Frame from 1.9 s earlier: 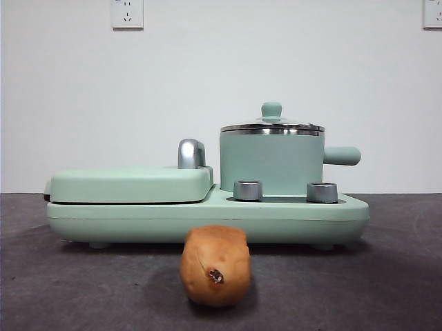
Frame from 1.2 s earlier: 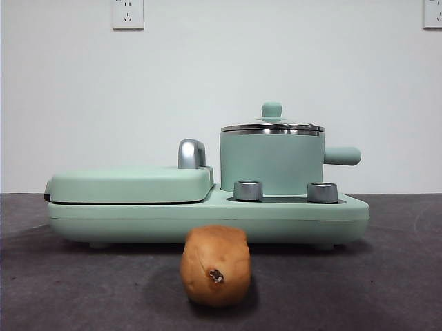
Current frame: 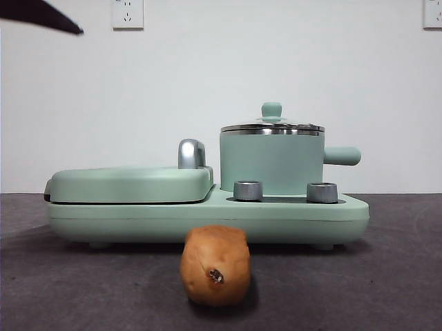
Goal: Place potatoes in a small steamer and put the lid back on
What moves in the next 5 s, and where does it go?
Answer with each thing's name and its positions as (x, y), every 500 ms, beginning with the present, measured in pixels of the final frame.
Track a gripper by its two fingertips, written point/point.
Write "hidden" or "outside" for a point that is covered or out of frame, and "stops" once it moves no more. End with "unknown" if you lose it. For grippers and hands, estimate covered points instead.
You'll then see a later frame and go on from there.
glass lid with green knob: (272, 122) (272, 122) (272, 122) (272, 122) (272, 122) (272, 122) (272, 122) (272, 121) (273, 98) (210, 60) (160, 34)
left gripper: (83, 32)/(114, 0) (136, 54)/(176, 0) (193, 60)/(238, 16) (236, 76)/(280, 50) (250, 100)/(292, 84) (258, 115)/(294, 106) (264, 115)/(287, 111) (264, 113)/(282, 111) (264, 86)/(282, 83) (202, 44)/(221, 42) (151, 16)/(171, 16)
right gripper: outside outside outside outside outside outside outside outside outside (357, 12)/(405, 64) (222, 126)/(310, 170)

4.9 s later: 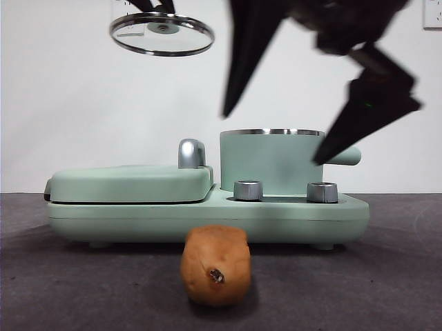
glass lid with green knob: (162, 34) (146, 37) (133, 39) (133, 40) (132, 41) (132, 41) (132, 41) (132, 41) (137, 40) (163, 36) (206, 54)
orange-brown potato: (215, 265) (224, 266) (228, 262) (221, 213) (242, 110) (266, 115) hidden hidden hidden hidden hidden
left gripper: (153, 16)/(173, 15) (137, 18)/(158, 18) (124, 20)/(145, 21) (124, 20)/(145, 21) (123, 21)/(144, 22) (123, 21)/(144, 22) (123, 21)/(144, 22) (123, 21)/(144, 22) (127, 19)/(149, 21) (152, 14)/(174, 15) (195, 35)/(217, 34)
right gripper: (224, 117)/(314, 163) (207, 195)/(284, 213) (191, 254)/(256, 247) (189, 208)/(242, 196) (220, 108)/(259, 103) (249, 110)/(280, 111) (254, 133)/(287, 136) (252, 104)/(292, 112) (278, 34)/(323, 46) outside outside

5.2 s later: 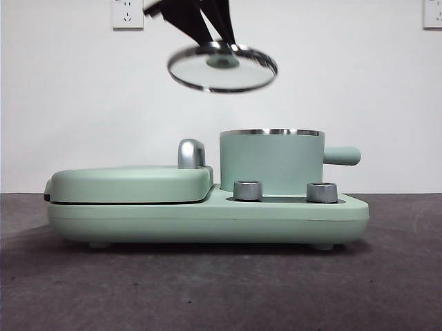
glass lid with green knob: (222, 67) (254, 97) (272, 111) (273, 117) (272, 120) stops
left gripper: (212, 48)/(233, 47) (244, 83)/(264, 81) (263, 99)/(281, 97) (264, 106)/(283, 103) (263, 112)/(282, 110) (263, 114)/(282, 113) (262, 115)/(282, 113) (256, 119)/(282, 116) (204, 50)/(245, 39) outside outside

